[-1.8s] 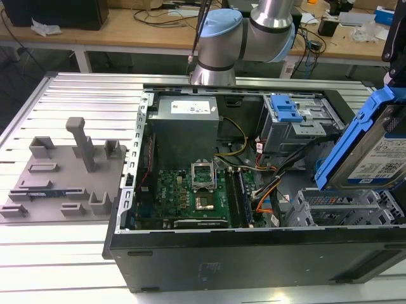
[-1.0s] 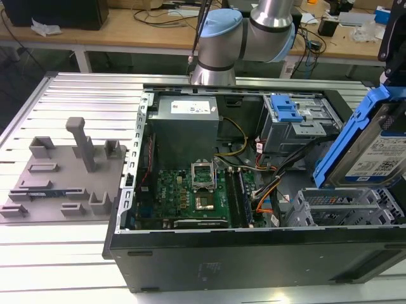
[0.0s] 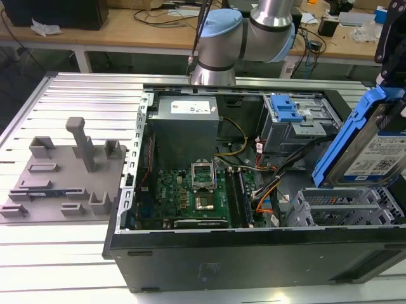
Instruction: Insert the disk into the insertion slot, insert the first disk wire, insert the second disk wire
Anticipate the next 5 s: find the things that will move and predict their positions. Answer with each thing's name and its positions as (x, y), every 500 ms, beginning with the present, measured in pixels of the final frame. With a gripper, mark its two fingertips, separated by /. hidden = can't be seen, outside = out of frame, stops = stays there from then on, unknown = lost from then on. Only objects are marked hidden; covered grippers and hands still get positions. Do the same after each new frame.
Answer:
hard disk in blue caddy: (379, 141) (377, 142) (376, 144) (373, 147) (372, 149) (371, 151) (369, 153) (367, 156) (365, 159) (362, 165) (359, 169)
gripper: (376, 110)/(389, 127) (374, 111)/(386, 128) (371, 115)/(383, 131) (369, 117)/(381, 134) (368, 120)/(379, 136) (367, 121)/(378, 137) (365, 124)/(376, 141) (363, 128)/(374, 144) (362, 131)/(372, 147) (358, 137)/(368, 154) (354, 142)/(364, 159)

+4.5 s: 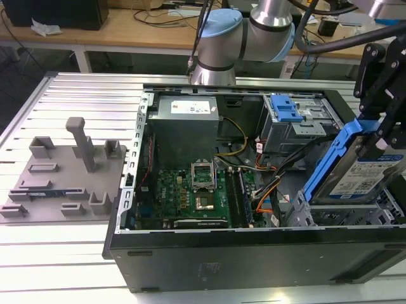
hard disk in blue caddy: (362, 165) (359, 169) (357, 173) (354, 177) (351, 181) (342, 195) (331, 211) stops
gripper: (358, 137)/(368, 154) (354, 142)/(364, 159) (350, 148)/(359, 165) (346, 155)/(355, 172) (342, 161)/(351, 177) (339, 159)/(352, 183) (339, 156)/(353, 184) (339, 157)/(353, 185) (339, 157)/(353, 185) (338, 156)/(353, 184) (335, 152)/(350, 177)

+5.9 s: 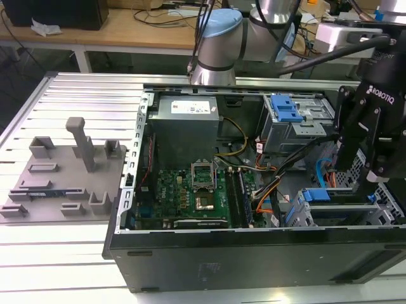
gripper: (343, 168)/(363, 190) (341, 170)/(357, 192) (337, 163)/(352, 184) (330, 148)/(343, 165) (339, 150)/(355, 164) (345, 142)/(362, 153) (345, 141)/(361, 151) (343, 142)/(357, 152) (336, 141)/(349, 150) (337, 144)/(348, 151) (337, 146)/(347, 153)

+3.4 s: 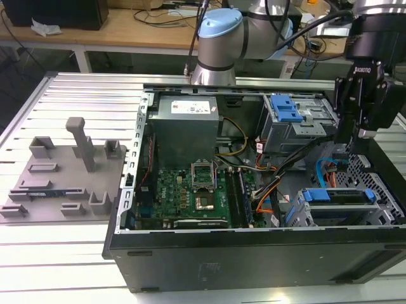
gripper: (344, 142)/(359, 152) (337, 141)/(350, 150) (337, 143)/(347, 150) (337, 146)/(348, 153) (337, 148)/(347, 155) (338, 149)/(348, 156) (337, 151)/(347, 157) (336, 151)/(345, 158) stops

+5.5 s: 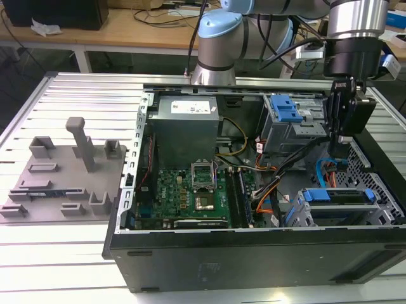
gripper: (336, 153)/(343, 157) (339, 155)/(340, 156) (339, 155)/(340, 156) (339, 155)/(341, 156) (341, 159)/(342, 161) (340, 159)/(341, 160) (343, 161)/(344, 163) (345, 160)/(346, 162) (346, 162)/(348, 164) (351, 169)/(353, 171) (350, 166)/(352, 169)

